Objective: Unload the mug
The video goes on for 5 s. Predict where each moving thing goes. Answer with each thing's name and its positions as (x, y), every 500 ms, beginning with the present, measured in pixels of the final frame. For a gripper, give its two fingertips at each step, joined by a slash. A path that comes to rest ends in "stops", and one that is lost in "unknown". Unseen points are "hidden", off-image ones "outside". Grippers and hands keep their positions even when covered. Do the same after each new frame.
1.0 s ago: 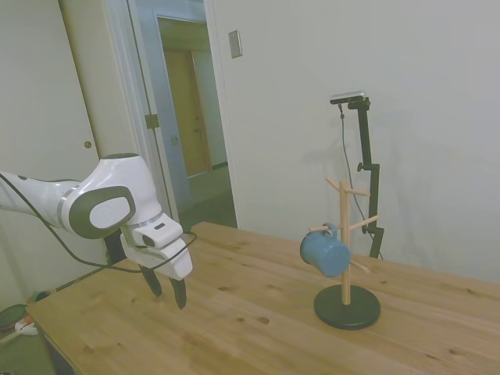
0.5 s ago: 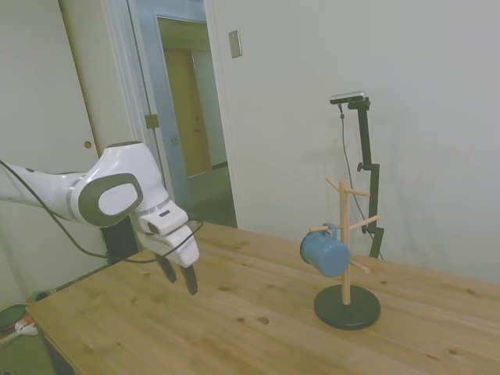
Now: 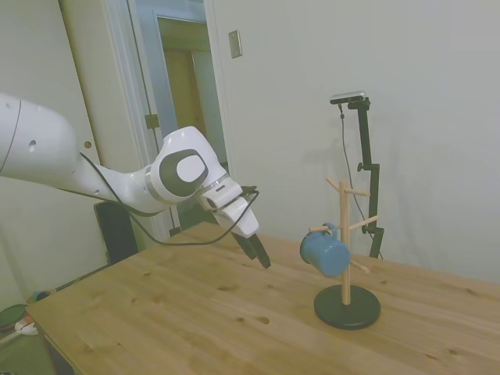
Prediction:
gripper: (267, 264)/(254, 256) (271, 239)/(265, 234) (295, 235)/(294, 230) (293, 233)/(296, 229) (288, 230)/(296, 227) (298, 239)/(305, 236) (304, 249)/(313, 246) (311, 254)/(320, 251) (317, 258)/(324, 255) (321, 259)/(325, 257) (323, 256)/(323, 256)

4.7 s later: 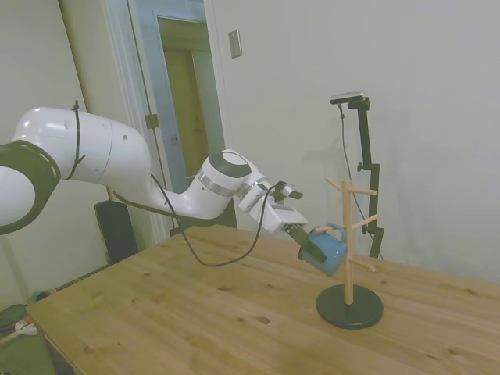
blue mug: (323, 251) (321, 244) (314, 239) (302, 240) (284, 240) (264, 238) (270, 245) (261, 248) (252, 255) (255, 268) (257, 273)
gripper: (323, 258)/(324, 257) (321, 252)/(321, 252) (317, 247)/(317, 247) (304, 245)/(304, 245) (288, 249)/(288, 249) (259, 244)/(259, 244) (280, 252)/(280, 252) (269, 246)/(269, 246) (261, 263)/(261, 263) (265, 276)/(265, 276) (266, 280)/(266, 280)

